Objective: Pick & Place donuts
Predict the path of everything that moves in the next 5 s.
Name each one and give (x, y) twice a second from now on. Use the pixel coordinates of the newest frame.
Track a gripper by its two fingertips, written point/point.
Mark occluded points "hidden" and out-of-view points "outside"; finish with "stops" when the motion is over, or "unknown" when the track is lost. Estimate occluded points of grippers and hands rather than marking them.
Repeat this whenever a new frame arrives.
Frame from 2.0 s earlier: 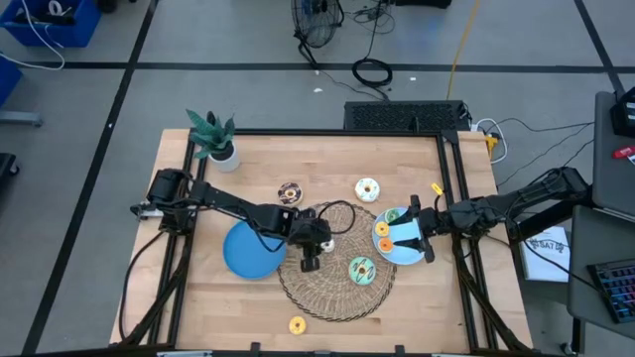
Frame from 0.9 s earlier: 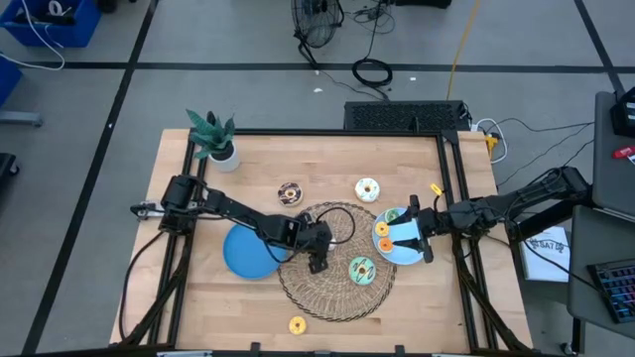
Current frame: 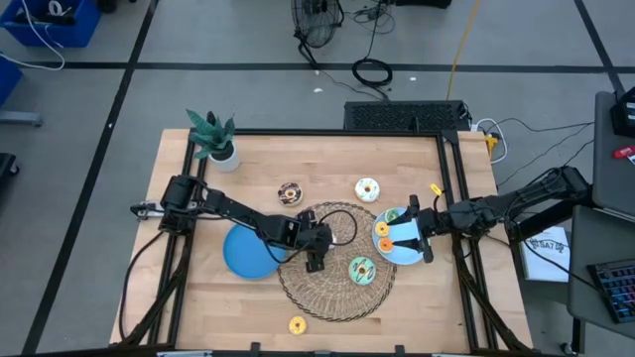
small pink-frosted donut: (325, 244) (325, 244) (330, 239) (338, 234) (345, 234) hidden hidden (319, 227) (319, 226) (325, 223) (332, 219)
robot's left gripper: (324, 234)/(326, 248) (324, 237)/(326, 245) (328, 238)/(329, 244) (335, 230)/(336, 237) (342, 228)/(343, 234) (337, 232)/(338, 239) (315, 225)/(316, 231) (314, 219)/(315, 233) (317, 219)/(317, 234) (320, 216)/(321, 225) (328, 223)/(327, 232)
robot's right gripper: (391, 242)/(388, 225) (391, 242)/(388, 225) (391, 242)/(388, 225) (383, 230)/(383, 213) (367, 234)/(368, 217) (363, 234)/(364, 217) stops

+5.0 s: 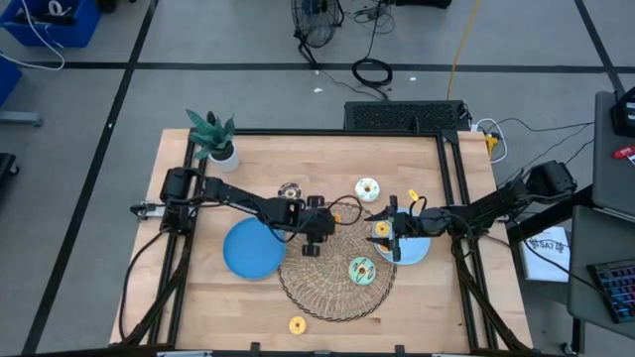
small pink-frosted donut: (332, 219) hidden hidden (332, 231) (328, 249) (314, 267) (316, 261) (319, 254) (326, 247) (340, 248) (348, 244)
robot's left gripper: (328, 223)/(327, 232) (333, 218)/(333, 227) (333, 220)/(333, 229) (334, 238)/(334, 239) (331, 254)/(331, 254) (318, 272)/(318, 272) (320, 264)/(320, 265) (323, 255)/(323, 259) (323, 250)/(324, 253) (349, 249)/(349, 251) (348, 245)/(349, 246)
robot's right gripper: (364, 237)/(363, 220) (364, 237)/(363, 220) (363, 237)/(363, 220) (363, 237)/(363, 220) (363, 235)/(363, 218) (363, 234)/(363, 217) (363, 234)/(363, 217) (363, 234)/(363, 217) (363, 234)/(363, 217) (365, 246)/(363, 229) (362, 249)/(360, 234)

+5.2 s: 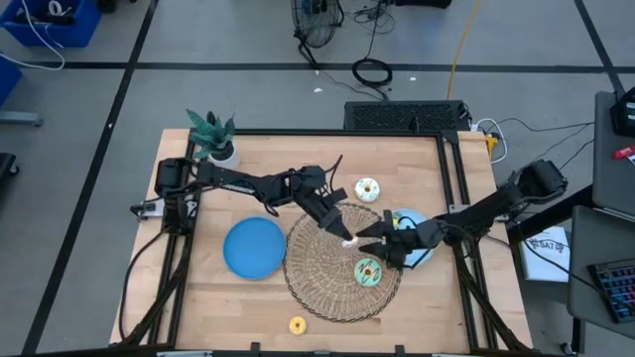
small pink-frosted donut: (349, 243) (350, 243) (350, 243) (350, 244) (351, 245) (366, 244) (381, 242) (390, 238) (382, 222) (400, 209) (407, 216)
robot's left gripper: (351, 240)/(352, 241) (351, 238)/(352, 238) (350, 237)/(351, 237) (351, 237)/(351, 237) (352, 233)/(352, 234) (347, 222)/(345, 225) (342, 226)/(341, 230) (341, 226)/(340, 230) (341, 227)/(340, 230) (340, 228)/(338, 232) (338, 231)/(337, 235)
robot's right gripper: (357, 248)/(356, 235) (350, 240)/(352, 228) (351, 246)/(353, 233) (351, 247)/(352, 236) (353, 245)/(353, 241) (376, 226)/(377, 224) (411, 211)/(412, 210) (390, 243)/(390, 242) (385, 219)/(385, 218) (404, 208)/(404, 207) (410, 217)/(410, 216)

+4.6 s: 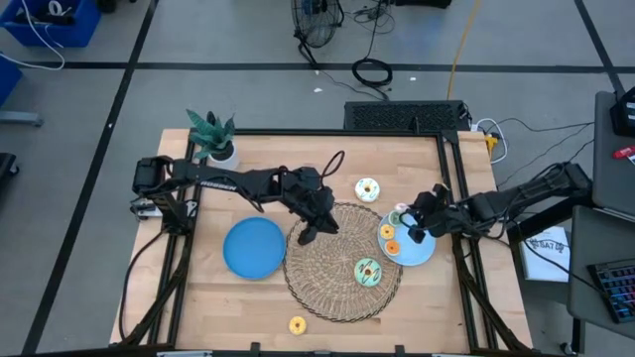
small pink-frosted donut: (401, 209) (409, 218) (410, 225) (410, 228) (409, 231) stops
robot's left gripper: (339, 230)/(338, 233) (338, 231)/(337, 235) (338, 231)/(337, 235) (338, 231)/(337, 235) (338, 231)/(337, 235) (338, 231)/(337, 235) (318, 266)/(316, 270) (304, 297)/(303, 304) (303, 319)/(301, 336) (289, 323)/(288, 335) (283, 319)/(284, 340)
robot's right gripper: (405, 208)/(406, 207) (412, 218)/(412, 217) (412, 225)/(413, 223) (411, 233)/(413, 228) (410, 241)/(416, 228) (407, 235)/(413, 224) (394, 231)/(395, 214) stops

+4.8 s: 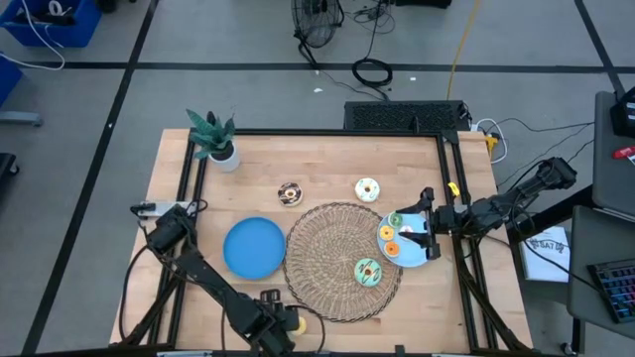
small yellow donut: (297, 325) (297, 325) (297, 325) hidden hidden hidden hidden hidden hidden hidden (357, 244)
robot's left gripper: (282, 318)/(283, 335) (290, 313)/(291, 335) (292, 314)/(294, 336) (296, 317)/(297, 339) (296, 318)/(297, 340) (292, 318)/(293, 340) (290, 317)/(291, 339) (291, 320)/(291, 335) (296, 323)/(296, 335) (320, 290)/(320, 301) (354, 243)/(354, 253)
robot's right gripper: (398, 231)/(397, 212) (397, 232)/(396, 212) (397, 232)/(396, 213) (397, 232)/(396, 213) (397, 232)/(396, 213) (397, 232)/(396, 213) (397, 232)/(396, 213) (397, 232)/(396, 213) (397, 232)/(396, 213) (395, 234)/(394, 215) (382, 239)/(382, 221)

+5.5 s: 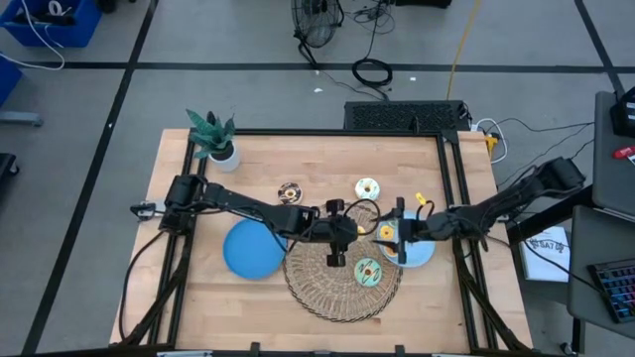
small yellow donut: (357, 230) (358, 229) (359, 228) (360, 228) (360, 228) (360, 228) (360, 228) (360, 228) (365, 230) (380, 238) (395, 248)
robot's left gripper: (355, 228)/(355, 238) (355, 223)/(356, 234) (355, 223)/(356, 234) (355, 223)/(356, 234) (355, 223)/(356, 234) (356, 223)/(357, 234) (356, 223)/(357, 234) (357, 222)/(357, 234) (354, 214)/(355, 239) (350, 212)/(349, 241) (349, 212)/(349, 240)
robot's right gripper: (370, 239)/(370, 221) (363, 238)/(363, 220) (360, 237)/(361, 220) (359, 235)/(360, 218) (359, 234)/(359, 219) (359, 233)/(359, 222) (359, 231)/(359, 224) (359, 231)/(359, 224) (361, 231)/(361, 224) (382, 242)/(382, 238) (406, 249)/(406, 249)

